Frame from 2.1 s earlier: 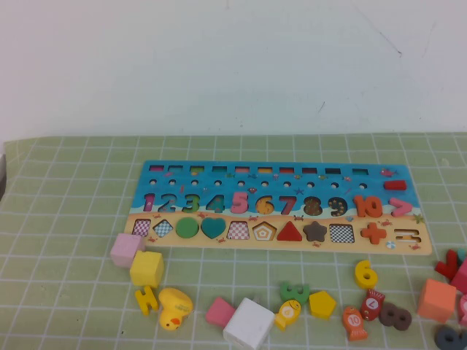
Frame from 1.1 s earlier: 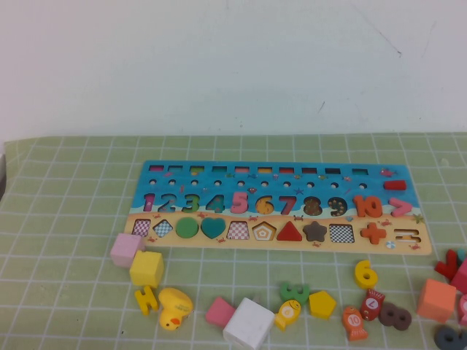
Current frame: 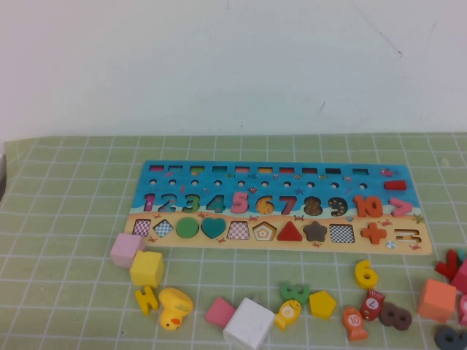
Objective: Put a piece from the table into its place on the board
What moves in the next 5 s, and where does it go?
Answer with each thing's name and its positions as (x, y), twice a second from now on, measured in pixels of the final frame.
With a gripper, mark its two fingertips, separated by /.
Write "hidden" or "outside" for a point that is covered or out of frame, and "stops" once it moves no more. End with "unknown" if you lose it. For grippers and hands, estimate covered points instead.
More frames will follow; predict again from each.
yellow number 6 piece: (366, 274) (366, 274) (366, 274) (366, 274) (366, 274) (366, 274) (366, 274) (367, 274) (367, 269) (346, 231) (298, 198)
black robot gripper: outside outside outside outside outside (393, 249)/(415, 250) (365, 268)/(391, 265) (358, 282)/(391, 278) (356, 276)/(382, 274) (335, 237)/(360, 235) (288, 202)/(311, 201)

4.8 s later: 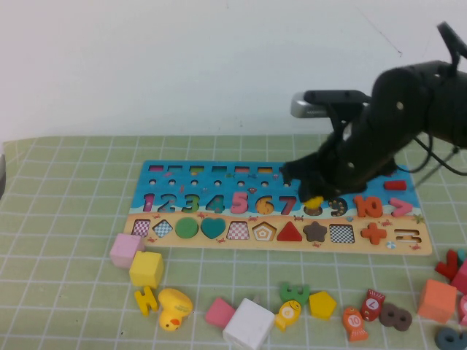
yellow number 6 piece: (313, 195) (268, 202) (266, 203) stops
black robot gripper: (302, 201)/(326, 199) (259, 205)/(282, 203) (257, 207)/(279, 206) (254, 200)/(277, 198) (250, 186)/(274, 184) (258, 167)/(281, 165) (319, 129)/(338, 129) (413, 91)/(434, 88) outside outside outside

